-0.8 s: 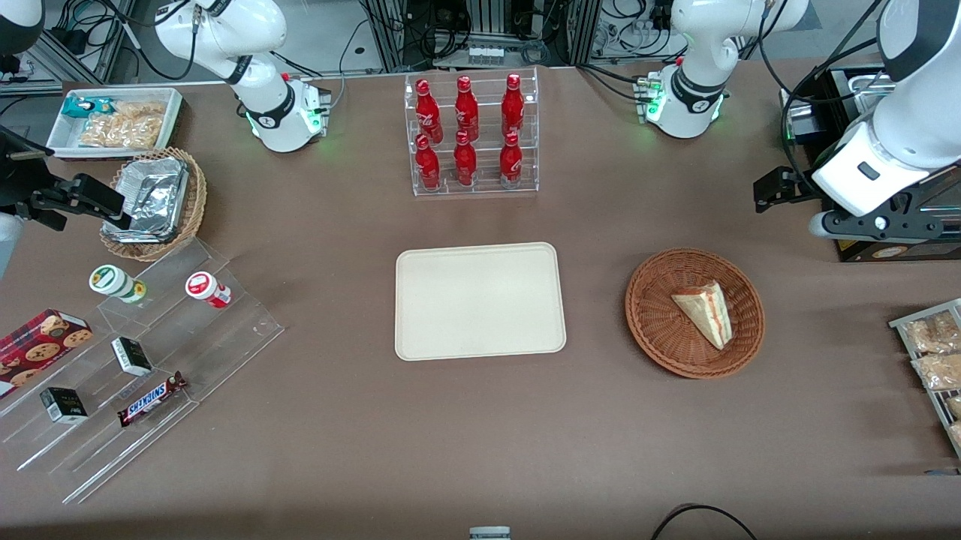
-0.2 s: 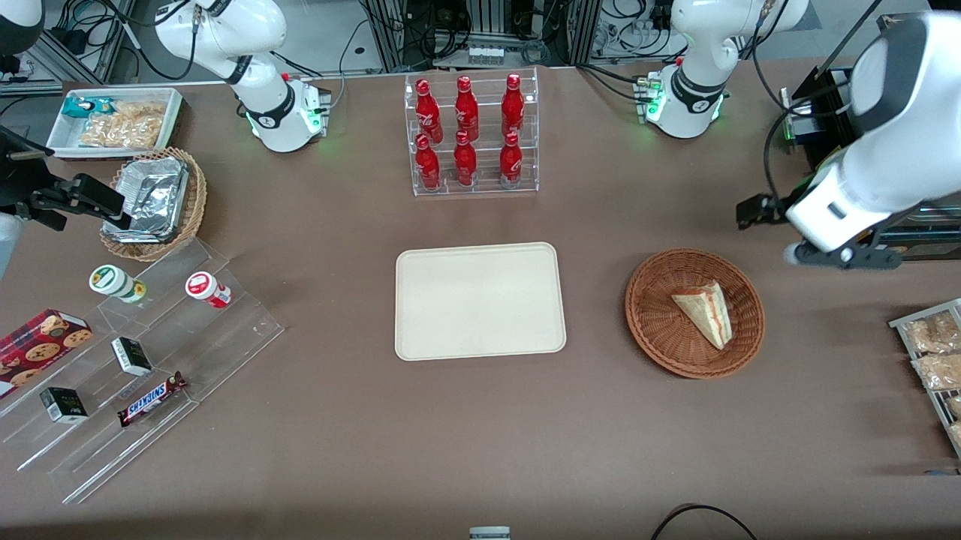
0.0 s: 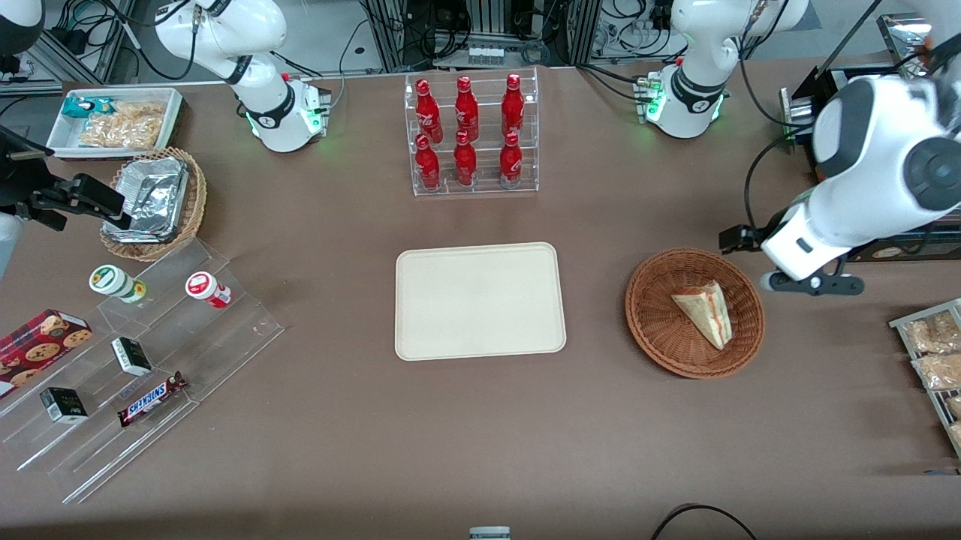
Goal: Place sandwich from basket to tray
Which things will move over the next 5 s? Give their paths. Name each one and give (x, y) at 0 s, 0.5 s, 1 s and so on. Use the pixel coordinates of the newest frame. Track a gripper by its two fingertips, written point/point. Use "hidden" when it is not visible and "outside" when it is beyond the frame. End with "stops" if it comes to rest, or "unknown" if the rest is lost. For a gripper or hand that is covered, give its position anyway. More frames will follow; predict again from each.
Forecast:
triangular sandwich: (704, 314) (704, 314) (704, 314) (704, 314) (704, 314) (704, 314) (651, 311) (585, 308) (532, 305) (499, 301) (483, 299)
gripper: (726, 249)/(778, 252) (707, 276)/(752, 277) (702, 298)/(737, 281) (698, 311)/(725, 285) (692, 311)/(715, 289) (701, 304)/(709, 296) (669, 288)/(676, 285) (581, 284)/(588, 281) (515, 282)/(521, 280) (484, 283)/(490, 281) (476, 282)/(485, 280)

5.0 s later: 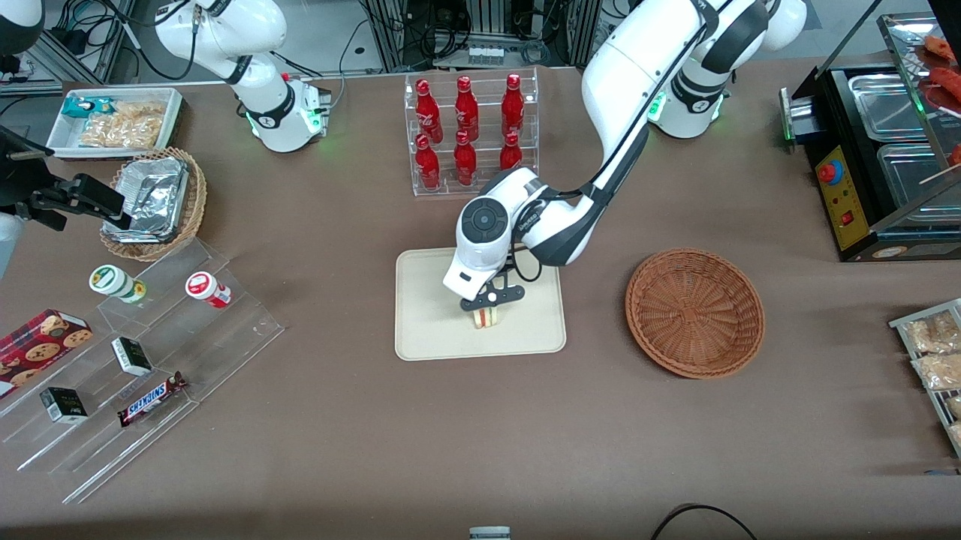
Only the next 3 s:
gripper: (477, 282)/(485, 280) (460, 286)/(492, 279) (460, 264)/(503, 255) (514, 266)/(561, 255) (587, 278)/(635, 266) (657, 262)/(708, 254) (709, 226)/(763, 222)

